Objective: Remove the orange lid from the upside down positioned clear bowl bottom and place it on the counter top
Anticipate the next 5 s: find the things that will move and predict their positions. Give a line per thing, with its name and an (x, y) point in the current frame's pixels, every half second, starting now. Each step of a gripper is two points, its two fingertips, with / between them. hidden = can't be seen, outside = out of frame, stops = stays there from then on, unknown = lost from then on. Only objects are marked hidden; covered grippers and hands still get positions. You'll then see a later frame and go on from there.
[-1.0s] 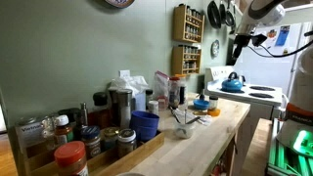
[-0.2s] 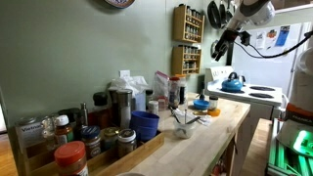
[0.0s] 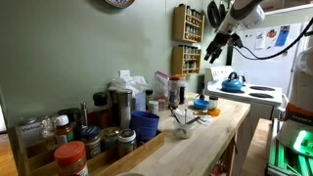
orange lid: (180, 76) (180, 76) (180, 76) (180, 76) (180, 76) (180, 76) (180, 76) (180, 76) (180, 76) (179, 76) (187, 75)
gripper: (210, 63)/(206, 61) (207, 65)/(202, 62) (207, 65)/(202, 63) (201, 70)/(194, 68) (194, 75)/(185, 74) (194, 73)/(184, 71) (193, 76)/(183, 74) (191, 76)/(182, 75) (186, 76)/(183, 76) (185, 75)/(184, 75) (191, 71)/(191, 71)

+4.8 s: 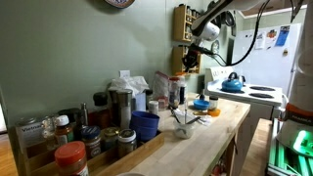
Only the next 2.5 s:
orange lid: (181, 74) (195, 77) (204, 86) (212, 92) (220, 99) (228, 105)
gripper: (186, 73)/(186, 73) (201, 77)/(200, 76) (210, 83)/(210, 83) (214, 85)/(214, 85) (224, 91)/(224, 91) (230, 97)/(227, 97)

